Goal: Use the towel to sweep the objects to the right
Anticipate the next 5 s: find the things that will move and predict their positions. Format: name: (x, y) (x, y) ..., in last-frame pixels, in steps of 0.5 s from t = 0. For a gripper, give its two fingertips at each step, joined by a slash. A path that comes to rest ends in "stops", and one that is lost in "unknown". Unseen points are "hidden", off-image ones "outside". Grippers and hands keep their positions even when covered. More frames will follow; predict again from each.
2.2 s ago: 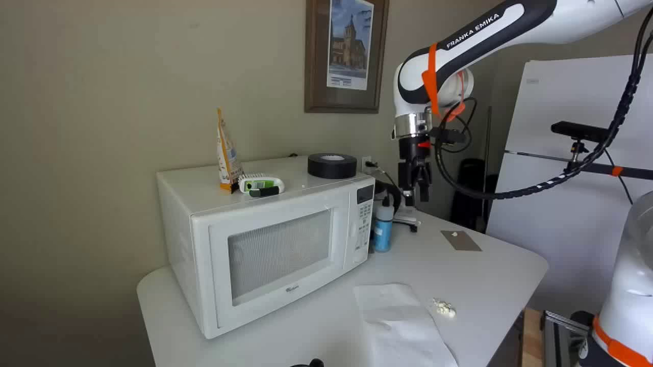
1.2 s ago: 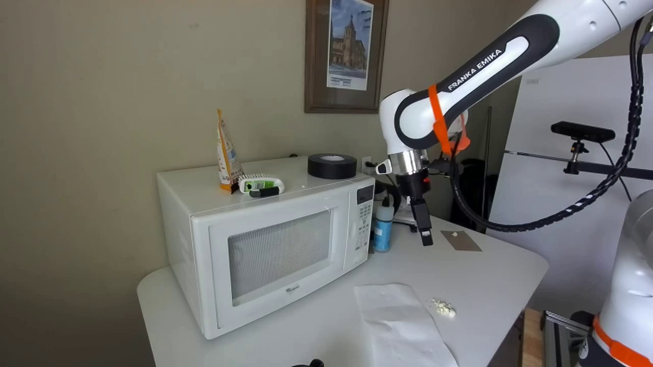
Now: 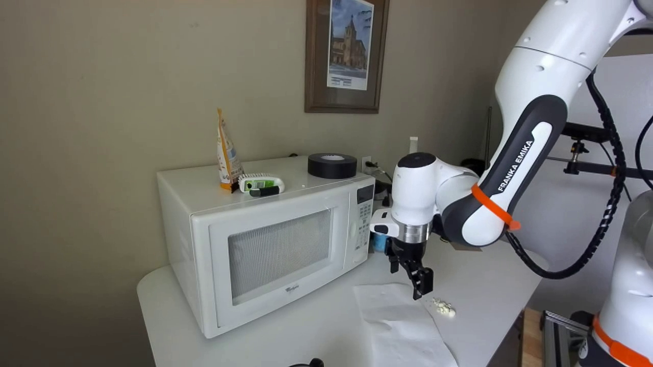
white paper towel: (402, 327) (402, 327) (402, 327) (402, 327) (401, 326) (399, 324) (380, 333) (365, 339) (360, 336) (375, 328) (393, 326)
gripper: (394, 273)/(416, 297) (396, 282)/(413, 306) (395, 300)/(413, 324) (390, 304)/(409, 327) (387, 312)/(396, 329) (388, 315)/(389, 317) (382, 313)/(382, 314) (362, 322)/(362, 322) (358, 322)/(358, 323) (381, 305)/(381, 305) (387, 308)/(387, 308)

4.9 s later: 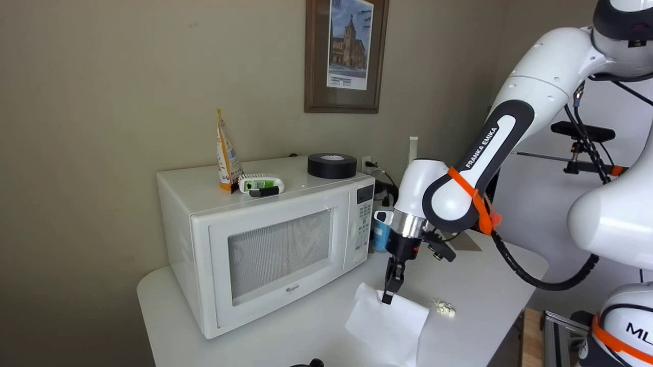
white paper towel: (388, 322) (408, 335) (428, 334) (441, 327) (446, 316) (446, 320) (460, 308) (459, 288) (447, 276) (447, 271) (449, 256)
pile of small white pieces: (444, 307) (444, 307) (445, 306) (451, 304) hidden (447, 288) hidden hidden hidden hidden hidden
gripper: (387, 304)/(387, 304) (408, 327)/(408, 327) (428, 325)/(428, 325) (440, 320)/(440, 320) (437, 306)/(437, 306) (436, 317)/(436, 317) (450, 305)/(450, 305) (449, 284)/(449, 285) (439, 270)/(439, 271) (443, 264)/(443, 264) (444, 240)/(444, 240)

